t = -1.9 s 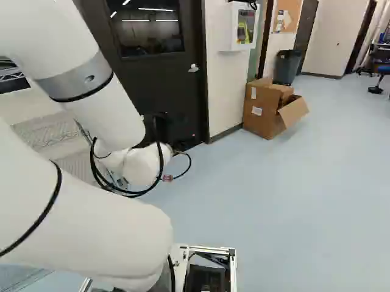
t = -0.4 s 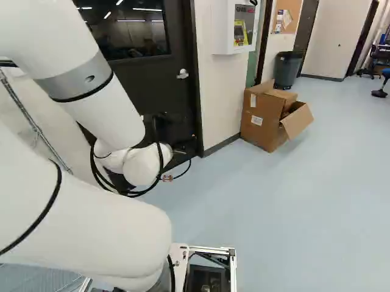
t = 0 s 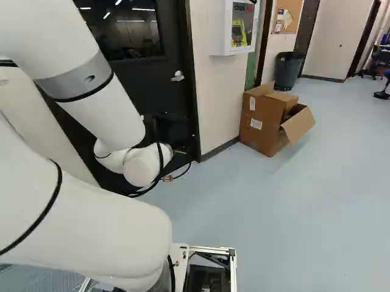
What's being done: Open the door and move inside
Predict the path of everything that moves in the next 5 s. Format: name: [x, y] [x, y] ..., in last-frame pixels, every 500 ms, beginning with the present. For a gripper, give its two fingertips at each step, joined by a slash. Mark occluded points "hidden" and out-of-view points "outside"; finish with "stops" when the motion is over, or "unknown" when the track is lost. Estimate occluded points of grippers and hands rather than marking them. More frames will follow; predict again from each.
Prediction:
dark door with window and lever handle: [123, 84] [118, 87] [128, 89] [128, 93] [123, 99] stops
black robot gripper: [193, 136]/[197, 140] [193, 136]/[197, 140] [193, 136]/[197, 140] [193, 136]/[197, 140] [193, 136]/[197, 140] [194, 134]/[197, 138] [194, 124]/[198, 128] [195, 115]/[198, 118] [195, 106]/[199, 109] [196, 98]/[199, 101] [195, 90]/[199, 93]

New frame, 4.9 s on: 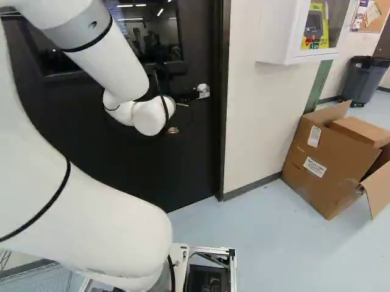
black robot gripper: [195, 90]/[199, 94] [194, 87]/[198, 91] [193, 85]/[197, 88] [194, 87]/[197, 91] [194, 93]/[198, 96] [195, 99]/[198, 102] [195, 106]/[199, 109] [196, 112]/[200, 115] [196, 112]/[200, 115] [197, 110]/[200, 113] [196, 105]/[200, 109]

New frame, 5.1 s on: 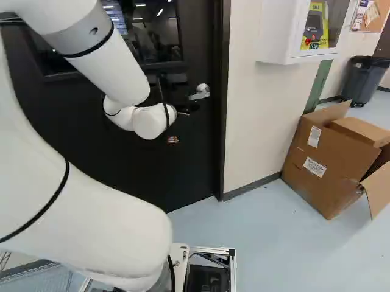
black robot gripper: [196, 104]/[200, 108] [196, 94]/[200, 98] [197, 89]/[200, 92] [199, 87]/[203, 91] [200, 90]/[204, 93] [200, 96]/[204, 99] [200, 103]/[204, 106] [200, 107]/[204, 110] [200, 106]/[204, 109] [199, 102]/[203, 105] [194, 99]/[197, 102]

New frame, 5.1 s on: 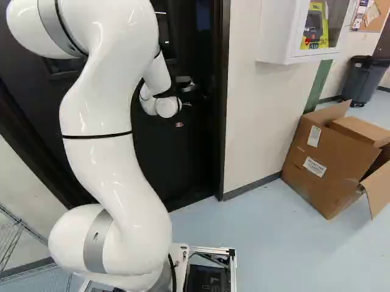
dark door with window and lever handle: [116, 97] [114, 96] [113, 95] [112, 95] [112, 94] [110, 94] [108, 94] stops
black robot gripper: [193, 99]/[196, 102] [189, 97]/[193, 100] [187, 96]/[191, 99] [186, 97]/[189, 100] [180, 97]/[184, 100] [176, 96]/[180, 99] [172, 95]/[175, 98] [170, 95]/[173, 98] [168, 96]/[171, 99] [169, 98]/[172, 101] [171, 100]/[174, 103]

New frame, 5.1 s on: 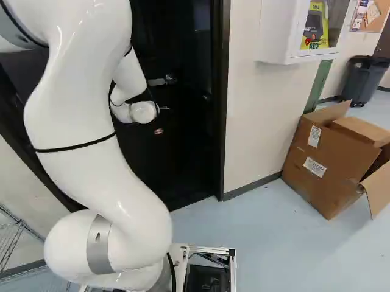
dark door with window and lever handle: [106, 93] [106, 93] [106, 93] [106, 93] [106, 93] [106, 93] [105, 94] [110, 95] [113, 96] [114, 98] [117, 99]
black robot gripper: [171, 100]/[175, 103] [174, 103]/[178, 106] [176, 107]/[180, 110] [178, 111]/[182, 114] stops

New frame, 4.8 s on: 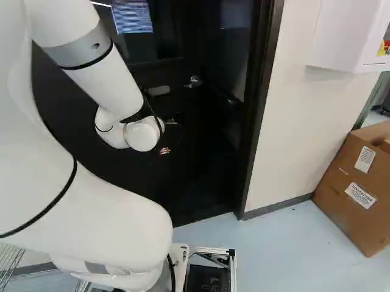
dark door with window and lever handle: [117, 99] [118, 100] [117, 102] [116, 105] [115, 105] [114, 106] [111, 106] [106, 104] [100, 103] [95, 102] [91, 102]
black robot gripper: [179, 113]/[183, 116] [179, 113]/[183, 116] [179, 113]/[183, 116] [179, 113]/[183, 116] [177, 111]/[181, 114] [176, 110]/[180, 113] [172, 107]/[176, 110] [166, 103]/[170, 106] [160, 99]/[163, 102] [154, 97]/[158, 100] [149, 96]/[153, 99]

